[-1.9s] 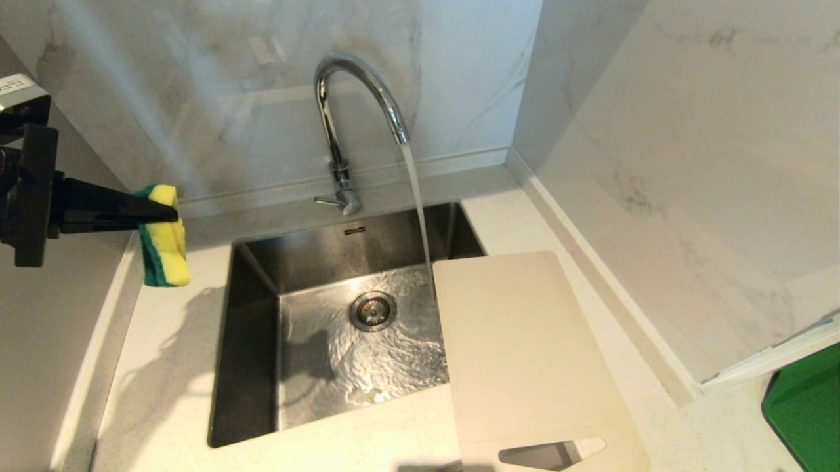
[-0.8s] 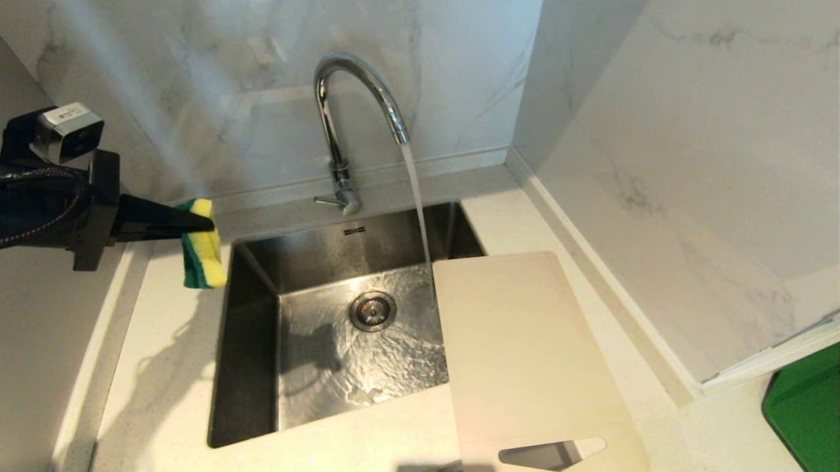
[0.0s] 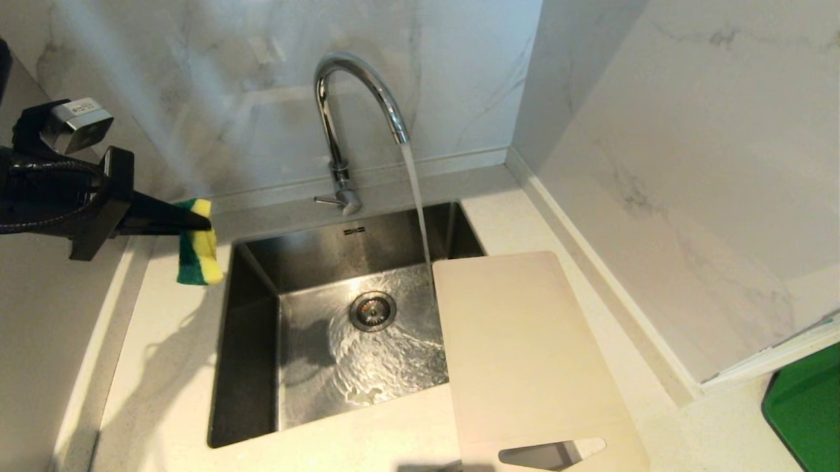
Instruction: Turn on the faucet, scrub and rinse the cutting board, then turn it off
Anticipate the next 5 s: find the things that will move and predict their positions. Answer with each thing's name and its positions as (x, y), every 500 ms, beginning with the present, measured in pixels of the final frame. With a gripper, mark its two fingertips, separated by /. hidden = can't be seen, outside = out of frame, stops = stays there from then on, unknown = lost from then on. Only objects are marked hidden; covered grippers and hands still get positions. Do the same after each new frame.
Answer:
yellow and green sponge: (198, 243) (171, 263) (164, 317) (159, 373) (168, 382) (175, 386) (172, 375) stops
robot's left gripper: (201, 231)/(202, 229) (177, 253)/(178, 252) (166, 299)/(167, 299) (168, 361)/(170, 361) (183, 376)/(184, 376) (181, 375)/(189, 374) (161, 366)/(198, 362) (149, 356)/(197, 351) (171, 293)/(203, 283) (258, 192)/(259, 191) (310, 173)/(310, 172)

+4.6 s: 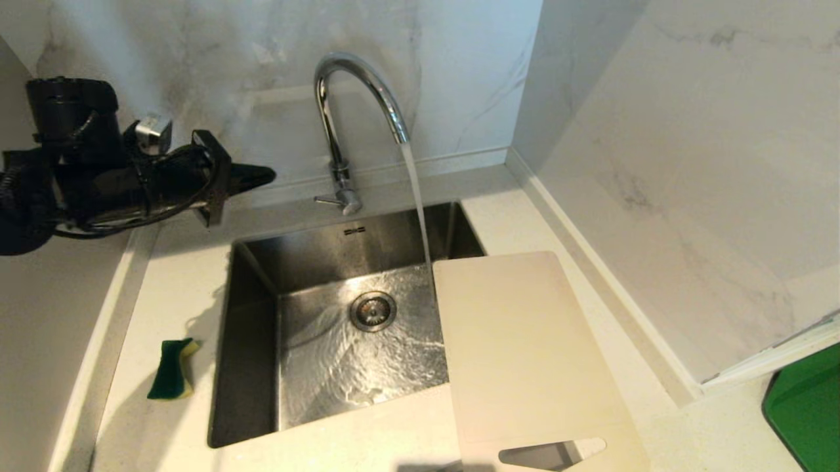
robot's left gripper: (270, 179)/(271, 178) (316, 174)/(316, 173) (342, 199)/(342, 199) (347, 204)/(347, 204) (345, 196)/(346, 195) (341, 192)/(342, 192) (333, 192)/(334, 192) (326, 188)/(327, 188) (331, 174)/(331, 174) (324, 161)/(325, 160) (217, 155)/(218, 155)

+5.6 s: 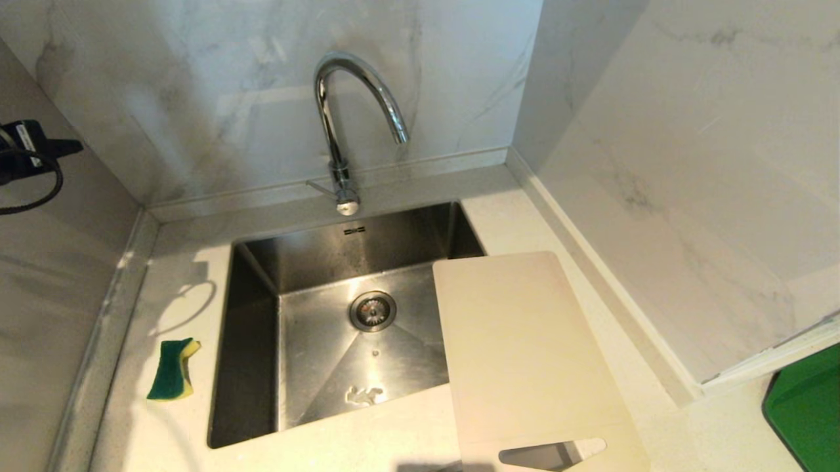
robot's left gripper: (76, 154)/(77, 154) (30, 167)/(31, 167) (20, 224)/(21, 224) (21, 311)/(23, 311) (8, 400)/(9, 400) outside/(1, 447) outside outside outside outside outside

